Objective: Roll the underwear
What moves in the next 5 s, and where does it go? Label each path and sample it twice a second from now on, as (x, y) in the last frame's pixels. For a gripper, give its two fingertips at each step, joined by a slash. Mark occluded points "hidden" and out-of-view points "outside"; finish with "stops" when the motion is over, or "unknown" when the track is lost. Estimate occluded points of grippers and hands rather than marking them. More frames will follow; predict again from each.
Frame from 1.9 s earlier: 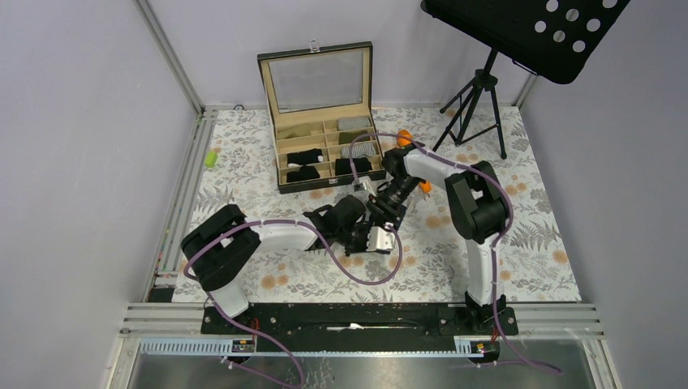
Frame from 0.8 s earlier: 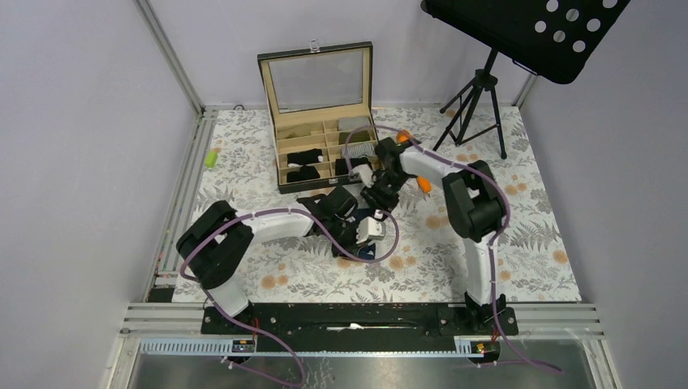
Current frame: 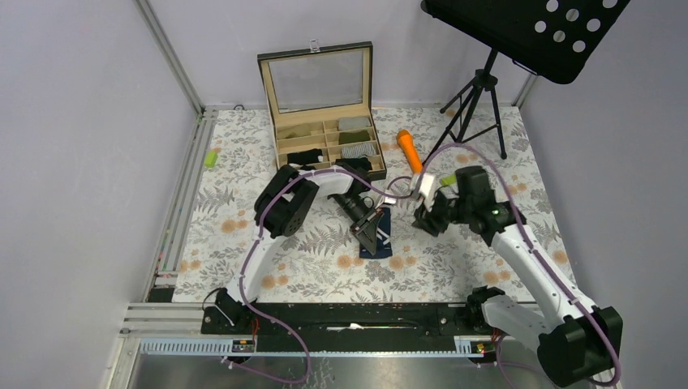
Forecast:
robot's left gripper: (375, 254)/(375, 254) (375, 254)/(375, 254) (374, 254)/(375, 254) (340, 220)/(344, 224) (347, 221)/(349, 235) (378, 237)/(377, 250) (381, 242)/(380, 246) (375, 248)/(375, 250) stops
robot's right gripper: (412, 224)/(416, 211) (389, 260)/(387, 244) (380, 259)/(378, 249) (381, 251)/(381, 251) (384, 244)/(384, 244) (386, 245)/(386, 245) (386, 245)/(386, 245) (388, 230)/(391, 227) (412, 158)/(417, 153) (425, 216)/(429, 206) (384, 258)/(381, 243)

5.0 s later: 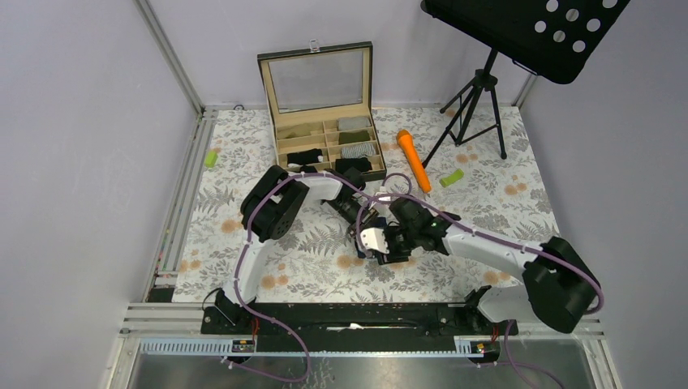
robot's left gripper: (374, 253)/(375, 254) (372, 253)/(373, 254) (328, 193)/(334, 200) (365, 222)/(366, 238) (370, 239)/(368, 252) (371, 245)/(371, 246) (373, 252)/(373, 253) (379, 254)/(379, 254) (379, 255)/(379, 255) (379, 255)/(379, 255) (359, 229)/(362, 233)
robot's right gripper: (384, 258)/(380, 243) (378, 251)/(378, 251) (375, 248)/(375, 248) (375, 247)/(375, 247) (375, 248)/(375, 248) (378, 244)/(379, 240) (419, 160)/(430, 147) (432, 228)/(441, 215) (389, 260)/(387, 245) (385, 262)/(382, 251) (386, 249)/(386, 249)

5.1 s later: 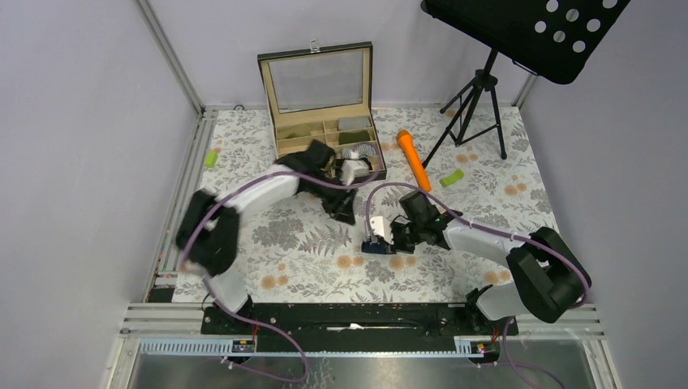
navy blue underwear: (378, 245) (377, 243) (377, 243) (378, 243) (376, 246) (365, 248) (365, 251) (365, 252) (363, 250) stops
robot's left gripper: (352, 218)/(356, 224) (359, 227)/(361, 240) (377, 239)/(374, 255) (385, 241)/(383, 248) (372, 246)/(372, 248) (365, 250)/(365, 252) (365, 253)/(366, 253) (365, 252)/(366, 252) (348, 232)/(351, 238) (324, 177)/(334, 196) (358, 232)/(356, 251)
robot's right gripper: (387, 248)/(387, 248) (393, 249)/(393, 249) (390, 247)/(390, 247) (390, 247)/(390, 247) (394, 193)/(397, 182) (423, 203)/(438, 182) (406, 265)/(404, 246) (376, 260)/(372, 243) (374, 254)/(373, 251) stops

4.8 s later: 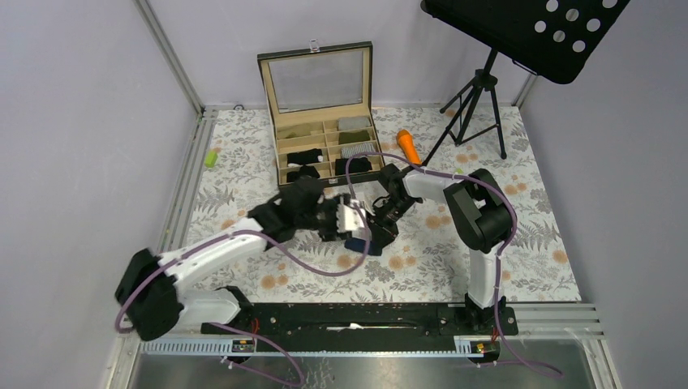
navy blue underwear: (363, 246) (363, 246) (361, 232) (358, 211) hidden hidden (304, 144) stops
robot's left gripper: (350, 212)/(351, 231) (364, 235)/(361, 251) (366, 244)/(366, 247) (341, 166)/(341, 169) (300, 119)/(301, 122) (299, 145)/(300, 148) (300, 138)/(300, 143) (299, 149)/(300, 153) (295, 138)/(298, 152) (288, 109)/(299, 130) (270, 128)/(299, 140)
robot's right gripper: (374, 252)/(374, 250) (374, 252)/(374, 250) (379, 252)/(379, 246) (412, 207)/(420, 185) (418, 226)/(429, 206) (421, 234)/(432, 215) (422, 236)/(433, 217) (422, 238)/(433, 219) (423, 240)/(434, 221) (421, 216)/(438, 198) (420, 166)/(446, 154)

